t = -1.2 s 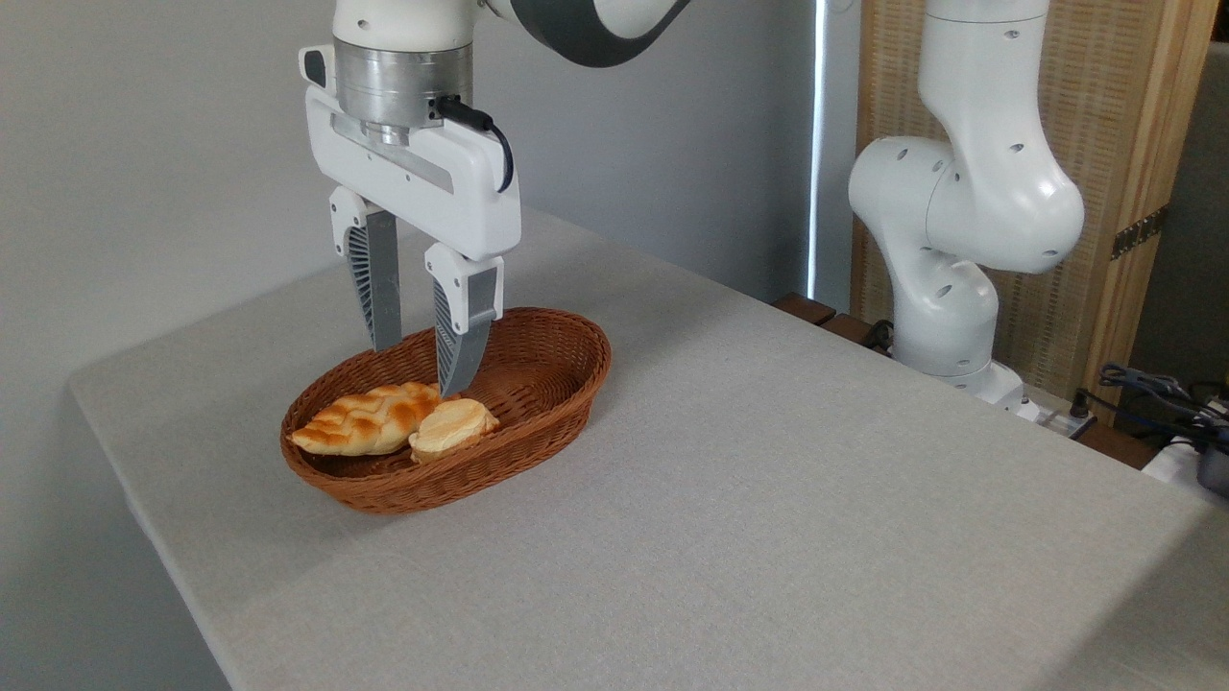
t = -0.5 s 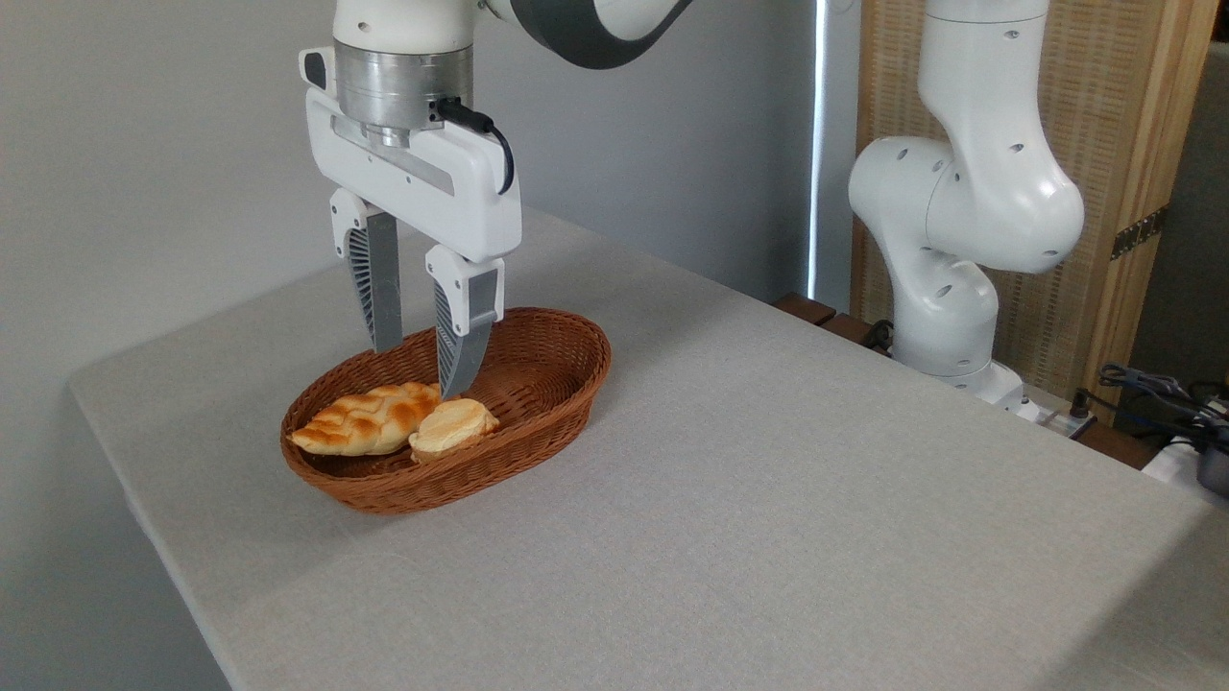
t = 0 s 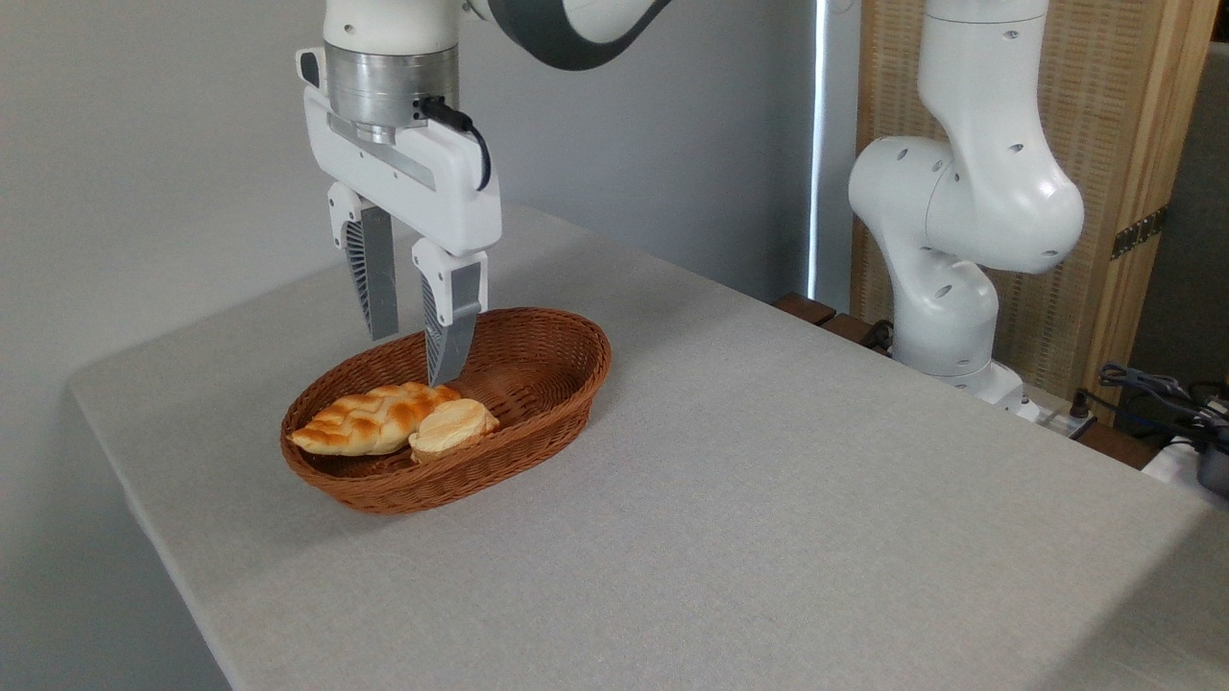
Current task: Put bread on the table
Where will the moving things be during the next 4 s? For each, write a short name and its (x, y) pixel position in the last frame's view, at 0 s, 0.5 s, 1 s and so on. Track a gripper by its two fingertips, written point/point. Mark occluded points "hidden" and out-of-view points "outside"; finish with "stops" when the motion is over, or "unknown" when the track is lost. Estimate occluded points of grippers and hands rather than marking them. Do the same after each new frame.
long braided golden bread: (373, 418) (373, 418) (373, 418) (373, 421) (371, 421) (387, 411) (415, 396) (491, 438) (543, 511)
robot gripper: (382, 338)/(436, 384) (362, 364)/(399, 412) (351, 395)/(380, 446) (351, 409)/(379, 458) (353, 412)/(373, 450) (368, 402)/(388, 434) (392, 383)/(419, 415) (460, 427)/(497, 462) (459, 423)/(505, 469)

